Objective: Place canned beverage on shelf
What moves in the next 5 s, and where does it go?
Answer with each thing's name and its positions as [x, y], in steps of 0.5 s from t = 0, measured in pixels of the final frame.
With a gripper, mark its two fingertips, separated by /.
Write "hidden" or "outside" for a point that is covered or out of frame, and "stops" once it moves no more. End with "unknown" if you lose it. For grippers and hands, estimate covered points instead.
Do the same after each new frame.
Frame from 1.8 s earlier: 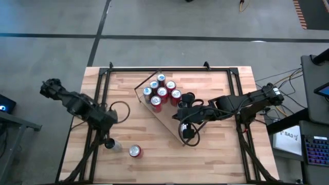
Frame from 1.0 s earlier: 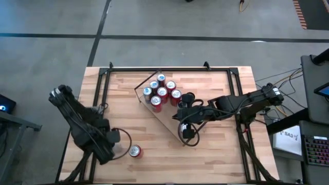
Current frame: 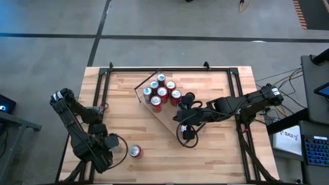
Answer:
silver can with black top: [113, 145] [113, 145] [113, 145] [113, 145] [114, 144] [123, 137] [138, 125] [152, 114] [161, 113] [167, 115] hidden
robot's left gripper: [108, 137]/[110, 150] [109, 137]/[111, 150] [110, 137]/[112, 150] [111, 138]/[113, 149] [111, 140]/[113, 150] [119, 133]/[120, 144] [130, 118]/[131, 129] [143, 106]/[145, 116] [155, 105]/[158, 115] [163, 107]/[165, 117] [165, 109]/[167, 119]
robot's right gripper: [173, 119]/[173, 119] [174, 119]/[174, 119] [174, 119]/[174, 119] [174, 119]/[174, 119] [174, 119]/[174, 119] [176, 119]/[176, 119] [178, 119]/[178, 119] [184, 119]/[184, 119] [191, 116]/[191, 116] [193, 116]/[193, 116] [194, 117]/[194, 117]

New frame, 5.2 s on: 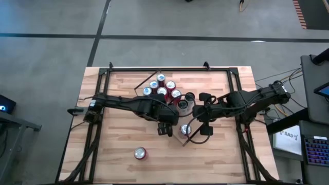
robot's left gripper: [166, 109]/[167, 119] [167, 109]/[168, 119] [167, 109]/[169, 119] [168, 110]/[169, 120] [167, 110]/[168, 120] [167, 109]/[169, 119] [168, 109]/[169, 119] [168, 108]/[170, 120] [169, 107]/[169, 119] [162, 101]/[163, 114] [157, 105]/[158, 118]
robot's right gripper: [194, 117]/[194, 117] [195, 118]/[195, 118] [196, 117]/[196, 117] [196, 118]/[196, 118] [197, 118]/[197, 118] [197, 118]/[197, 118] [197, 118]/[197, 118] [197, 118]/[197, 118] [196, 118]/[196, 118] [186, 121]/[186, 120] [180, 121]/[180, 121]

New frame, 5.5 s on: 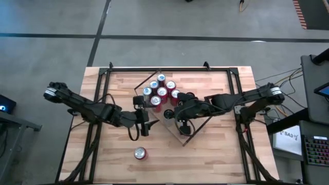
robot's left gripper: [157, 107]/[159, 119] [158, 113]/[159, 119] [162, 118]/[162, 118] [165, 119]/[165, 119] [165, 119]/[165, 119] [165, 119]/[165, 119] [167, 119]/[167, 119] [167, 119]/[167, 119] [164, 114]/[164, 114] [159, 109]/[159, 109] [159, 109]/[159, 109]
robot's right gripper: [169, 116]/[169, 116] [165, 111]/[165, 111] [167, 113]/[167, 113] [170, 114]/[170, 114] [171, 114]/[171, 114] [173, 117]/[173, 117] [174, 118]/[174, 118] [174, 115]/[174, 115] [167, 107]/[167, 107] [165, 106]/[165, 106] [165, 108]/[165, 108]

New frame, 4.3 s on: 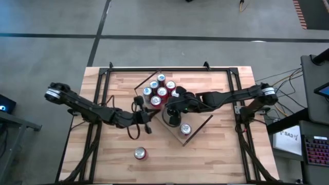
robot's right gripper: [165, 106]/[165, 106] [165, 107]/[165, 107] [165, 110]/[165, 110] [165, 112]/[165, 112] [167, 112]/[167, 112] [177, 107]/[178, 107] [183, 104]/[183, 104] [180, 103]/[180, 103] stops

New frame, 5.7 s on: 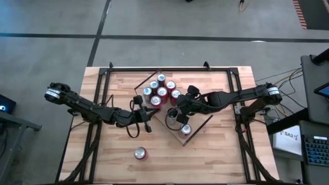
robot's right gripper: [177, 103]/[177, 103] [185, 104]/[185, 104] [184, 106]/[184, 106] [182, 107]/[182, 107] [180, 108]/[180, 108] [182, 107]/[182, 107] [189, 111]/[189, 111] [186, 109]/[186, 109] [190, 107]/[190, 107] [195, 91]/[195, 91] [193, 89]/[193, 89]

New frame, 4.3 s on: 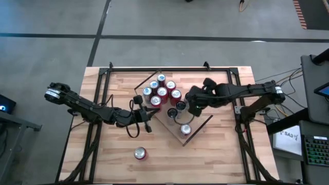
robot's left gripper: [160, 108]/[160, 108] [160, 108]/[160, 108] [160, 108]/[160, 108] [160, 108]/[160, 108] [160, 108]/[160, 108] [154, 103]/[154, 103] [145, 99]/[145, 99] [133, 95]/[133, 95] [131, 94]/[131, 94] stops
robot's right gripper: [195, 96]/[195, 96] [195, 89]/[195, 89] [194, 90]/[194, 90] [191, 94]/[191, 94] [190, 95]/[190, 95] [188, 88]/[188, 88] [175, 87]/[175, 87] [171, 90]/[171, 90] [173, 93]/[173, 93] [173, 94]/[173, 94] [171, 95]/[171, 95]

